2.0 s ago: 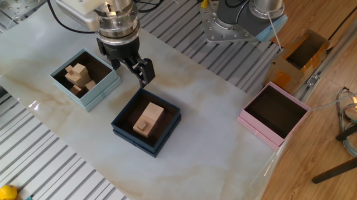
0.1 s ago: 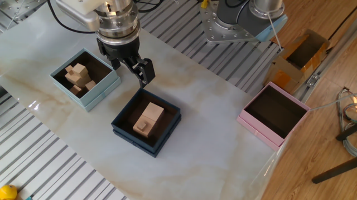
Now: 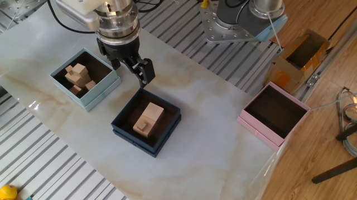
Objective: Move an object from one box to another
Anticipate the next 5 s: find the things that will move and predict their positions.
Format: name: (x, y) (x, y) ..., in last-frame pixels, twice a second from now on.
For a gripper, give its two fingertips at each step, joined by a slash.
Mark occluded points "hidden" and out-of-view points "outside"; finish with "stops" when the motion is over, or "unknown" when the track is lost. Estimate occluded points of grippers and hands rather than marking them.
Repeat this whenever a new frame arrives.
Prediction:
gripper: (143, 83)/(118, 67) (143, 83)/(118, 67) (143, 83)/(118, 67) (127, 81)/(127, 80) (125, 83)/(125, 83) (132, 84)/(132, 83) (135, 83)/(135, 83) (131, 82)/(130, 82) (132, 81)/(131, 81) (132, 77)/(132, 76) (129, 83)/(128, 83)

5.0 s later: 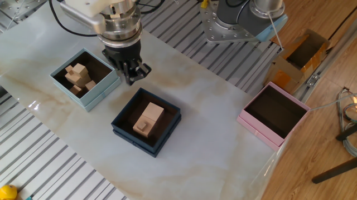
gripper: (130, 82)/(130, 81) (122, 97)/(120, 96) (134, 109)/(122, 102) (142, 113)/(128, 105) (143, 114)/(131, 105) (141, 113)/(130, 105) (146, 118)/(135, 110) (146, 124)/(136, 115) (148, 128)/(137, 120) (148, 129)/(137, 121) (142, 127)/(141, 126)

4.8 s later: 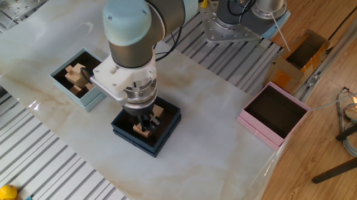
small wooden cube: (141, 127) (141, 121) (139, 116) (130, 105) (121, 94) (112, 83) (106, 81) (101, 78) (95, 76) (89, 73) (85, 69)
gripper: (142, 127)/(142, 127) (142, 121)/(141, 121) (141, 116)/(140, 116) (128, 99)/(127, 99) (124, 92)/(124, 91) (114, 83)/(113, 83) (116, 87)/(116, 87) (101, 73)/(101, 73) (97, 74)/(97, 74) (92, 74)/(92, 74) (82, 62)/(82, 62)

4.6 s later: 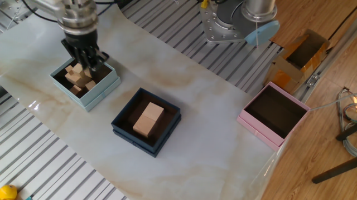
small wooden cube: (88, 72) (84, 68) (80, 63) (78, 59) (75, 63) stops
gripper: (91, 72)/(90, 72) (81, 61)/(81, 61) (80, 60)/(80, 60) (80, 60)/(80, 60) (78, 63)/(78, 63) (77, 64)/(77, 64) (77, 64)/(76, 63) (77, 65)/(75, 64) (78, 66)/(73, 64) (79, 67)/(72, 64) (81, 68)/(71, 63)

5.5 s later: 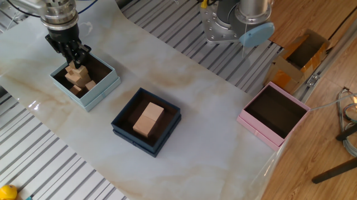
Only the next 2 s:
gripper: (81, 68)/(70, 63) (81, 67)/(69, 62) (80, 57)/(72, 54) (77, 50)/(76, 50) (79, 50)/(78, 49)

